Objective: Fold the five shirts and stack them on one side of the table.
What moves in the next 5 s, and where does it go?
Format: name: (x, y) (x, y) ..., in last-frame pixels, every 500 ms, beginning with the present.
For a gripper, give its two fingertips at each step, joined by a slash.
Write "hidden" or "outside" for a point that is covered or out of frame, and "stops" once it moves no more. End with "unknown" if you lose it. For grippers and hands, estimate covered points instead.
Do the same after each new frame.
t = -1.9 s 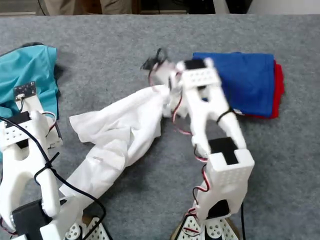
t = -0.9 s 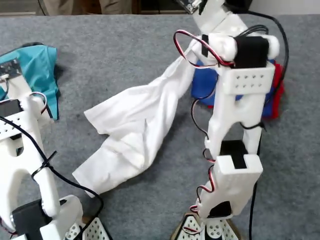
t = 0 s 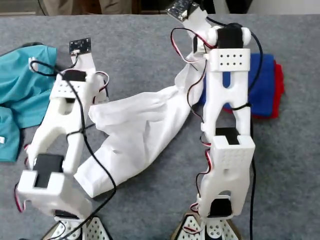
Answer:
white shirt: (141, 128) (141, 128) (141, 128) (141, 127) (141, 127) (139, 126) (130, 117) (113, 95) (104, 73) (104, 66) (113, 84)
left gripper: (104, 99)/(95, 100) (104, 104)/(93, 104) (104, 109)/(91, 109) (103, 115)/(89, 114) (104, 117)/(89, 116) (101, 113)/(88, 112) (86, 82)/(81, 83) (63, 32)/(58, 34) (38, 9)/(32, 12) (12, 8)/(6, 13) (21, 32)/(15, 38)
right gripper: (195, 53)/(199, 52) (198, 54)/(202, 52) (200, 54)/(204, 52) (202, 54)/(206, 52) (202, 54)/(206, 52) (202, 54)/(206, 52) (202, 54)/(206, 52) (206, 53)/(210, 50) (219, 42)/(223, 40) (242, 39)/(247, 35) (240, 40)/(246, 34)

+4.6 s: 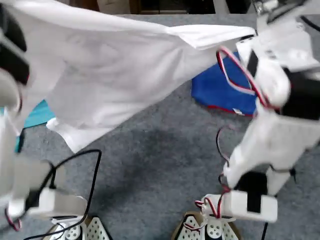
white shirt: (104, 65) (115, 89) (127, 112) (138, 136) (139, 141) (142, 144) stops
left gripper: (7, 9)/(1, 14) (25, 38)/(18, 43) (42, 68)/(36, 73) (60, 97)/(53, 103) (76, 105)/(70, 108) (94, 128)/(89, 128) (105, 121)/(91, 121) (102, 122)/(91, 123) (100, 126)/(95, 126) (107, 128)/(102, 127) (107, 126)/(102, 126)
right gripper: (246, 38)/(252, 35) (238, 40)/(244, 34) (229, 42)/(236, 33) (221, 43)/(228, 32) (184, 76)/(190, 72) (177, 85)/(182, 82) (182, 90)/(187, 87) stops

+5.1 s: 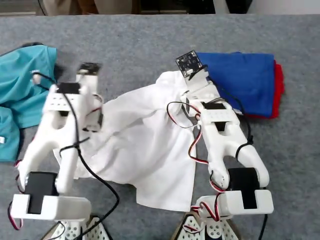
white shirt: (139, 145) (137, 145) (136, 145) (137, 145) (137, 145) (135, 143) (133, 141) (129, 136) stops
left gripper: (98, 121)/(93, 121) (86, 109)/(80, 110) (87, 107)/(75, 108) (89, 117)/(64, 113) (89, 137)/(66, 130) (75, 125)/(70, 124) (71, 99)/(65, 100) (63, 81)/(58, 82) (53, 72)/(40, 77) (44, 87)/(29, 91) outside

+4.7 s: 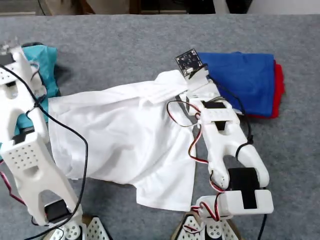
teal shirt: (23, 96) (16, 88) (10, 81) (13, 86) stops
left gripper: (42, 97)/(29, 100) outside outside (22, 72)/(10, 79) (62, 97)/(47, 99) (69, 102)/(62, 103) (59, 91)/(53, 92) (56, 81)/(49, 83) (61, 92)/(51, 94) (60, 93)/(50, 95) (61, 98)/(51, 100)

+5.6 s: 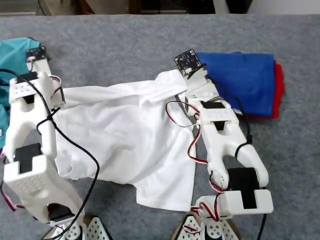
left gripper: (61, 106)/(55, 106) (64, 96)/(59, 96) (66, 84)/(60, 84) (67, 71)/(61, 72) (69, 59)/(62, 61) (67, 67)/(61, 68) (68, 82)/(61, 83) (73, 108)/(67, 109) (79, 134)/(72, 135) (79, 157)/(72, 156) (79, 178)/(72, 176)
right gripper: (182, 89)/(187, 86) (182, 89)/(187, 86) (182, 89)/(187, 86) (182, 89)/(187, 86) (182, 89)/(187, 86) (182, 89)/(187, 86) (183, 87)/(188, 84) (185, 80)/(190, 78) (187, 74)/(192, 71) (179, 66)/(184, 64) (169, 58)/(173, 56)

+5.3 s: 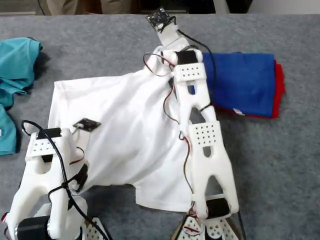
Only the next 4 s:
left gripper: (78, 191)/(71, 188) (66, 174)/(59, 173) (50, 127)/(39, 131) (60, 96)/(48, 107) (62, 94)/(51, 104) (64, 95)/(53, 104) (64, 97)/(53, 104) (60, 96)/(54, 100) (62, 69)/(57, 72)
right gripper: (162, 53)/(167, 52) (163, 55)/(168, 53) (164, 59)/(169, 57) stops

